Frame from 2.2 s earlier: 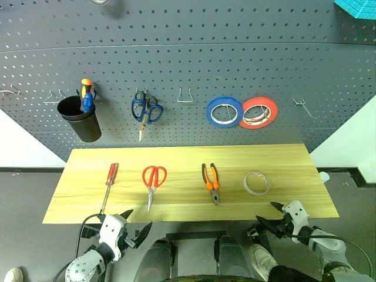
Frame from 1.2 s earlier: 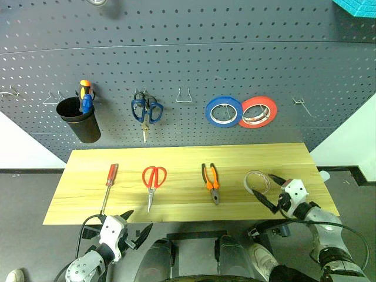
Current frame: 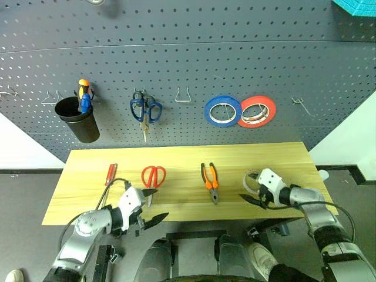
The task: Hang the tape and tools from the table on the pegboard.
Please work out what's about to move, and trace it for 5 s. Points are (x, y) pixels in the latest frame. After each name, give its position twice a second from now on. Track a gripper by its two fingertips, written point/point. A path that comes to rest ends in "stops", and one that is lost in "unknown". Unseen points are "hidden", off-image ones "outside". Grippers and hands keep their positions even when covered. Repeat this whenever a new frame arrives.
white tape roll: (256, 182) (256, 182) (256, 182) (256, 182) (263, 181) (289, 153) (301, 120) (296, 110) (290, 109) (284, 107) (279, 105)
orange-handled pliers: (210, 183) (210, 183) (210, 183) (210, 183) (211, 183) (210, 183) (208, 182) (207, 182) (206, 181) (205, 180) (203, 180)
red-handled scissors: (153, 184) (153, 184) (153, 184) (153, 184) (154, 184) (153, 184) (151, 185) (150, 185) (149, 185) (148, 184) (144, 186)
red-handled screwdriver: (109, 185) (109, 185) (109, 185) (109, 185) (110, 184) (109, 185) (106, 187) (105, 187) (104, 187) (103, 187) (99, 190)
left gripper: (158, 190)/(169, 213) (166, 189)/(176, 212) (169, 192)/(179, 215) (168, 190)/(179, 214) (167, 189)/(178, 212) (177, 173)/(188, 198) (196, 156)/(207, 183) (190, 156)/(201, 182) (166, 164)/(178, 187) (142, 172)/(154, 192) (130, 178)/(141, 197)
right gripper: (239, 194)/(247, 175) (241, 194)/(249, 175) (246, 199)/(253, 181) (253, 197)/(256, 188) (261, 195)/(263, 190) (280, 166)/(282, 162) (289, 134)/(291, 130) (268, 138)/(271, 131) (234, 161)/(239, 149) (200, 183)/(207, 167) (196, 182)/(204, 174)

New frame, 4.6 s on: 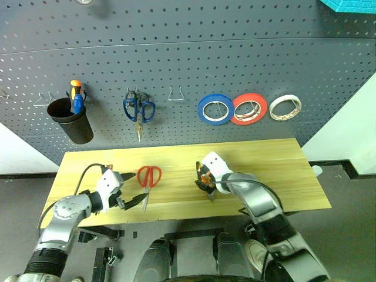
white tape roll: (286, 107) (278, 104) (275, 104) (275, 102) (283, 99) (288, 95) (292, 91) (294, 89) (294, 89) (296, 92) (296, 94)
orange-handled pliers: (206, 180) (202, 180) (202, 179) (196, 170) (170, 118) (160, 82) (156, 53) (157, 49) (165, 63) (172, 70) (175, 72)
red-handled scissors: (148, 184) (143, 186) (142, 187) (142, 187) (143, 182) (142, 179) (141, 177) (141, 176) (142, 176) (144, 175) (145, 175)
red-handled screwdriver: (103, 186) (98, 190) (96, 191) (95, 192) (97, 185) (96, 182) (94, 180) (93, 178) (94, 178) (97, 177) (99, 177)
left gripper: (136, 174)/(149, 193) (128, 179)/(139, 199) (130, 178)/(141, 198) (127, 173)/(141, 192) (100, 155)/(123, 168) (93, 148)/(120, 160) (94, 145)/(122, 157) (96, 151)/(124, 161) (98, 164)/(126, 172) (111, 178)/(137, 182) (126, 184)/(147, 185)
right gripper: (194, 182)/(201, 167) (196, 182)/(205, 175) (199, 183)/(207, 178) (195, 177)/(203, 172) (165, 130)/(178, 115) (153, 96)/(170, 79) (148, 68)/(169, 52) (151, 74)/(171, 52) (164, 111)/(183, 76) (193, 162)/(203, 126) (211, 185)/(215, 154)

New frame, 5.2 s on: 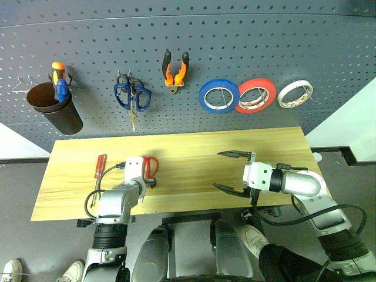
white tape roll: (295, 94) (293, 96) (295, 98) (296, 100) (297, 102) (294, 102) (291, 102) stops
orange-handled pliers: (175, 72) (176, 74) (179, 75) (182, 77) (184, 78) (182, 78) stops
red-handled scissors: (145, 176) (140, 175) (116, 150) (87, 118) (81, 98) (124, 104) (136, 108) (131, 110) (127, 110) (130, 109) (132, 106)
red-handled screwdriver: (99, 177) (100, 177) (102, 177) (104, 177) (105, 177) (103, 178) (103, 179) (102, 180) (101, 181) (97, 176) (86, 156)
left gripper: (130, 183)/(150, 185) (137, 184)/(142, 184) (118, 162)/(122, 163) (94, 135)/(98, 137) (88, 116)/(93, 118) (120, 117)/(125, 119) (108, 132)/(124, 139) (86, 173)/(108, 174) (93, 176)/(106, 177) (95, 172)/(101, 173) (86, 154)/(92, 157)
right gripper: (212, 184)/(217, 153) (212, 182)/(217, 152) (209, 178)/(214, 147) (205, 173)/(211, 142) (202, 170)/(208, 138) (201, 172)/(206, 139) (201, 173)/(207, 141) (202, 176)/(207, 144) (204, 180)/(210, 149) (206, 181)/(211, 150) (207, 176)/(213, 145)

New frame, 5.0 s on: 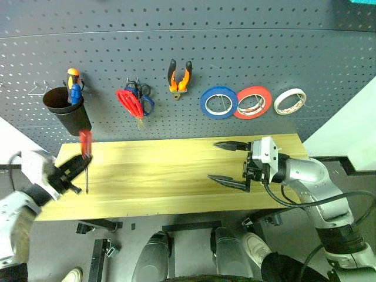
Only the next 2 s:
red-handled screwdriver: (86, 156) (3, 42) (19, 55) (54, 89) (66, 97)
left gripper: (86, 154)/(92, 157) (0, 32)/(0, 33) (13, 52)/(29, 52) (49, 106)/(69, 114) (90, 169)/(111, 179)
right gripper: (207, 176)/(213, 145) (200, 136)/(210, 97) (201, 138)/(211, 101) (217, 157)/(228, 126) (238, 180)/(248, 157)

